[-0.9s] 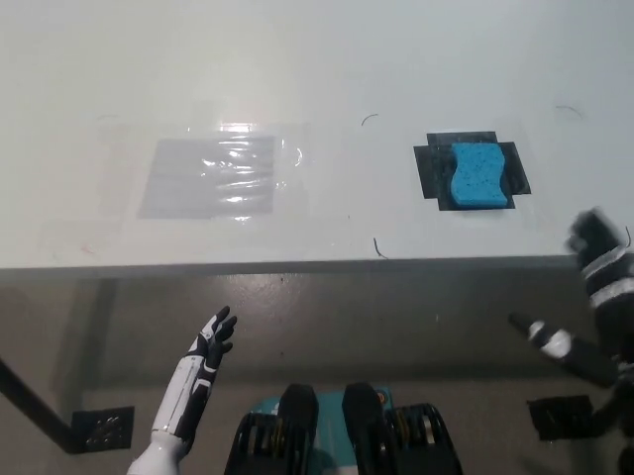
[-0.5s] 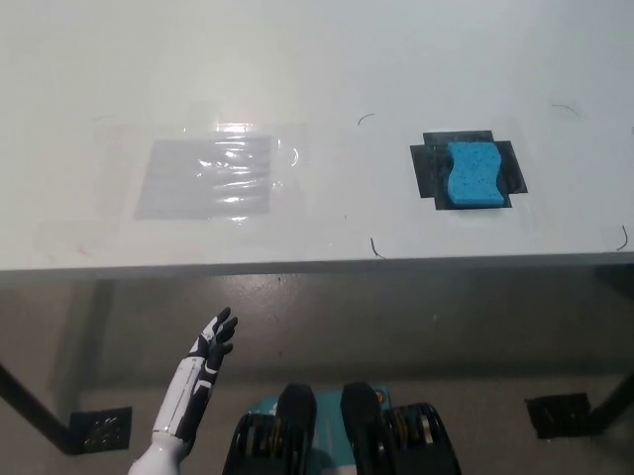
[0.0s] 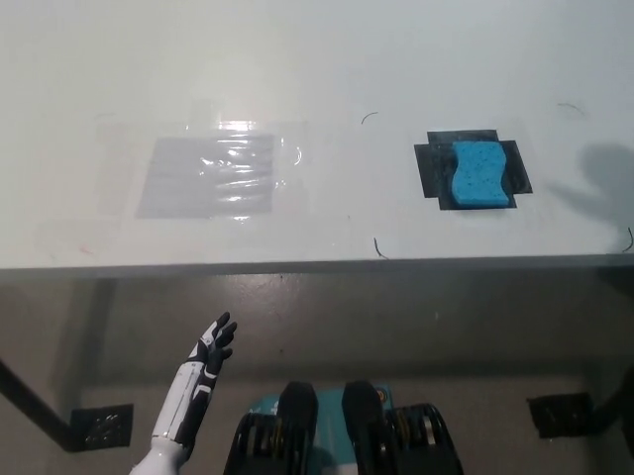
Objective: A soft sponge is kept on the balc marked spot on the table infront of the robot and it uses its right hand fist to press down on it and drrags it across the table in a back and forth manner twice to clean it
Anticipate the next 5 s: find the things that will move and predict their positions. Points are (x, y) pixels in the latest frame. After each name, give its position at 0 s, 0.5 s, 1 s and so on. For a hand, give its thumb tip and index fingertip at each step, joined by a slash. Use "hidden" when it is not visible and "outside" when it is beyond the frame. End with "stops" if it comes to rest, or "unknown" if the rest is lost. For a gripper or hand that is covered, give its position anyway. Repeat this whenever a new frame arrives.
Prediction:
blue sponge: (478, 175) (478, 175) (483, 177) (484, 178) (464, 180) (388, 193) (315, 206) (445, 189) hidden hidden (480, 177)
left robot hand: (219, 334)/(227, 314) (220, 338)/(228, 318) (223, 336)/(234, 316) (224, 334)/(236, 313) (224, 332)/(237, 310) (225, 329)/(238, 307) stops
right robot hand: outside (483, 1)/(525, 0) (464, 112)/(485, 90) (454, 157)/(474, 137) (427, 155)/(449, 141) (340, 166)/(368, 154) (259, 186)/(291, 178) (401, 169)/(424, 158) outside outside (457, 147)/(475, 140)

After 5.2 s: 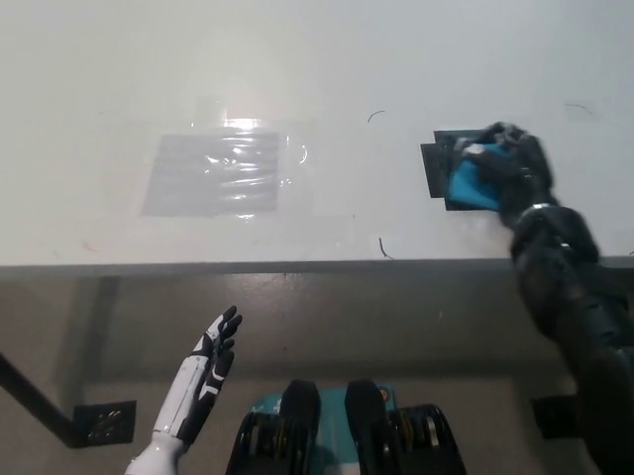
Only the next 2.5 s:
blue sponge: (480, 177) (466, 178) (474, 171) stops
left robot hand: (221, 329)/(234, 307) (224, 329)/(237, 307) (224, 330)/(238, 308) (224, 331)/(237, 309) (223, 332)/(237, 310) (222, 344)/(236, 323)
right robot hand: (457, 147)/(475, 140) (424, 142)/(450, 137) (452, 81)/(516, 25) (472, 139)/(543, 64) (485, 266)/(558, 170) (454, 377)/(505, 284)

